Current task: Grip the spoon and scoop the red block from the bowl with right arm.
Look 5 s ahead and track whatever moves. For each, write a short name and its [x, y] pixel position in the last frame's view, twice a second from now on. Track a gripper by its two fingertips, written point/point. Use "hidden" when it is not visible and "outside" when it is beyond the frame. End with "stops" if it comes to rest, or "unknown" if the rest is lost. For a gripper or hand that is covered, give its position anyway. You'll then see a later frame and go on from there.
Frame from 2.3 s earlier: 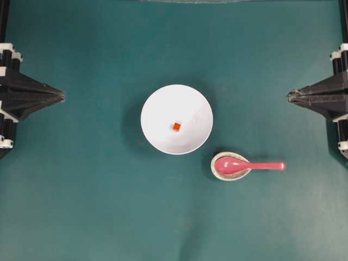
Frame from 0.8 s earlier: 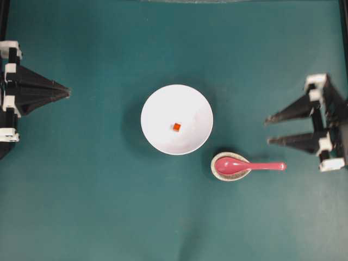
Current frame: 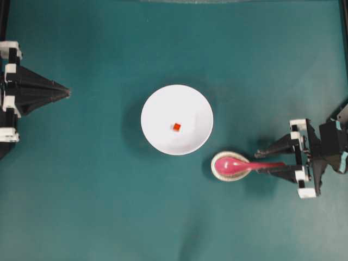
robot's right gripper: [261, 175]/[259, 147] [258, 177]/[258, 150] [259, 178]/[259, 151] [259, 177]/[259, 150] [259, 177]/[258, 150] [259, 174]/[258, 152] [258, 174]/[258, 154] [257, 180]/[257, 153] [258, 178]/[258, 151] stops

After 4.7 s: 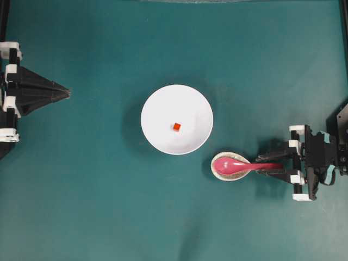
robot's right gripper: [260, 175]/[260, 151] [260, 172]/[260, 153] [264, 170]/[264, 150] [267, 176]/[266, 152] [267, 177]/[266, 152] [266, 174]/[265, 149] [265, 173]/[263, 147] [265, 173]/[263, 149] [265, 171]/[263, 151] [264, 172]/[262, 153] [265, 168]/[262, 147]

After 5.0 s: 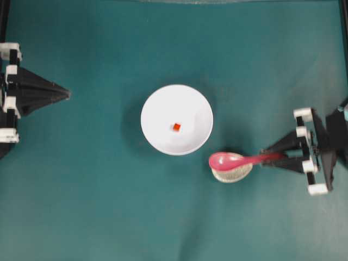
pink-red soup spoon: [241, 160] [229, 128] [204, 121] [187, 121] [194, 115] [200, 123] [201, 125] [196, 125] [199, 123] [195, 121] [186, 119]
small red block: [177, 127] [177, 127] hidden hidden [177, 127] [177, 127] [176, 126] [173, 125] [173, 125] [169, 123] [161, 119]
robot's left gripper: [68, 85]/[68, 91] [67, 85]/[67, 90] [63, 84]/[63, 90] [55, 85]/[55, 91] stops
robot's right gripper: [265, 167]/[262, 146] [255, 133]/[253, 110] [231, 123]/[230, 100] [205, 121]/[204, 100] [208, 114]/[211, 94] [208, 126]/[210, 106] [206, 126]/[209, 107] [204, 128]/[206, 109] [205, 125]/[207, 106] [207, 125]/[209, 106] [199, 125]/[201, 106]

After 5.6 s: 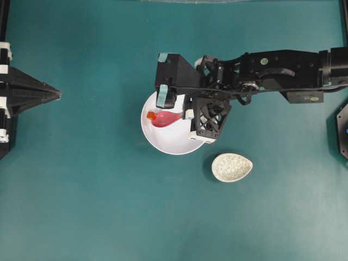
pink-red soup spoon: [176, 116] [173, 113] [172, 112] [174, 113] [176, 115] [185, 118] [191, 117] [192, 113] [194, 107] [195, 103] [194, 102]
small red block: [152, 115] [150, 114] [149, 113] [153, 114] [156, 115] [167, 117] [173, 115] [174, 111] [173, 106] [172, 101] [172, 100]
robot's right gripper: [182, 120]/[184, 101] [180, 117]/[183, 97] [177, 116]/[180, 96] [184, 116]/[187, 96] [188, 114]/[190, 94] [205, 127]/[207, 107] [212, 124]/[214, 104] [216, 122]/[217, 101] [216, 115]/[217, 92] [216, 111]/[217, 88] [216, 110]/[217, 87]

